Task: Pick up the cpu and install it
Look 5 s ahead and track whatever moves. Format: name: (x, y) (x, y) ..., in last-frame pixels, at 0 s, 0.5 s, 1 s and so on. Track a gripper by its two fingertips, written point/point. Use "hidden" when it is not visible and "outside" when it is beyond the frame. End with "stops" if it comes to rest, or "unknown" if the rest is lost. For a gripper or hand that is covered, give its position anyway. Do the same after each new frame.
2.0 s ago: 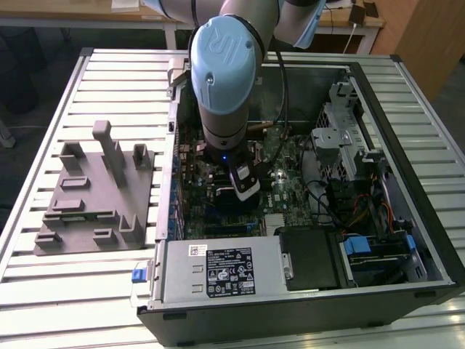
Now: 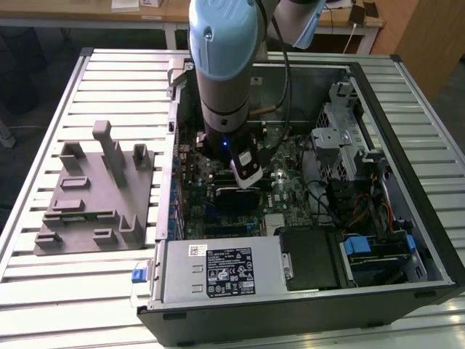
black robot gripper: (227, 168)/(227, 164) (231, 166)/(231, 163) (236, 165)/(236, 161) (240, 163)/(240, 159) (245, 161)/(245, 157) (247, 159)/(247, 156) (248, 158)/(248, 155) (248, 158)/(248, 154) (248, 156)/(248, 152) stops

